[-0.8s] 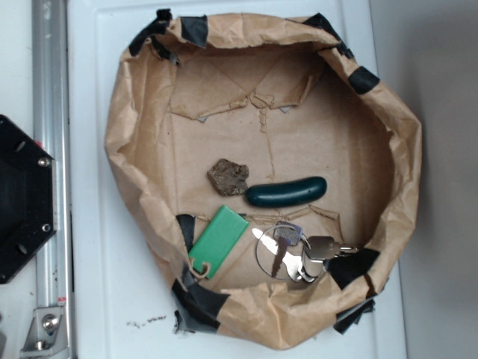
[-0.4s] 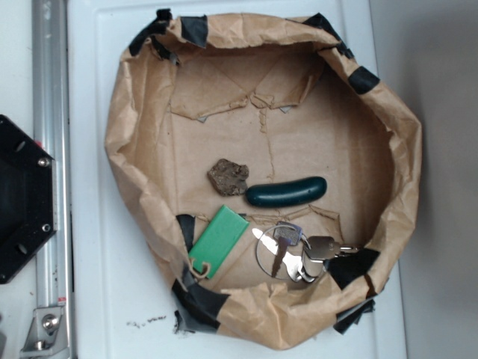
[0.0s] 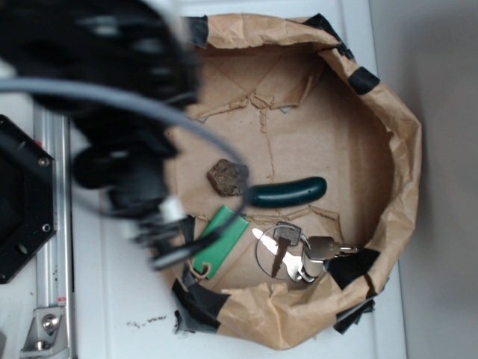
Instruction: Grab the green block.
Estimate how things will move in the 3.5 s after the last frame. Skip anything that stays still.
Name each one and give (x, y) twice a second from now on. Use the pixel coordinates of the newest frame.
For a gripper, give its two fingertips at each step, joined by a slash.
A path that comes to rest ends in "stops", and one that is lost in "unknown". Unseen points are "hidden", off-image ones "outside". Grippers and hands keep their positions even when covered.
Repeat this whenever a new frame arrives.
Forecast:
green block: (219, 242) (219, 242) (219, 242) (219, 242) (219, 242) hidden hidden (199, 191)
black robot gripper: (142, 79)/(112, 157) (201, 94)/(182, 171) (203, 161)/(193, 238) (228, 184)/(220, 255) (211, 171)/(200, 245) (214, 204)/(202, 266) (222, 224)/(214, 259) (203, 172)/(197, 212)

